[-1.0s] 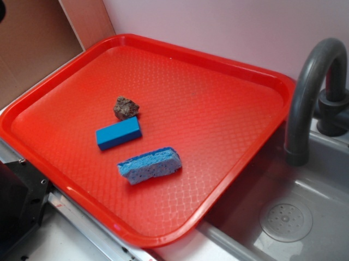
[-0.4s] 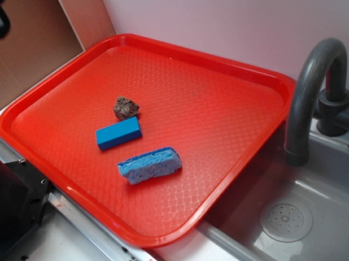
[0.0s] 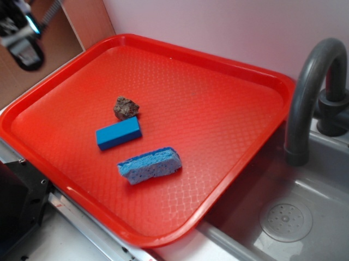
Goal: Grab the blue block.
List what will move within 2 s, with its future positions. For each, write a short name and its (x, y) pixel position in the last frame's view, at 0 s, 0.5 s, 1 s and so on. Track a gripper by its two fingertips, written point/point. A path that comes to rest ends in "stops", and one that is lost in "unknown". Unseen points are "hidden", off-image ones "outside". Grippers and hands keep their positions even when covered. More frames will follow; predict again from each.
robot's right gripper: (47, 43)/(49, 61) (89, 89)/(97, 114) (105, 115)/(114, 140) (110, 131)/(119, 155) (111, 140)/(118, 158)

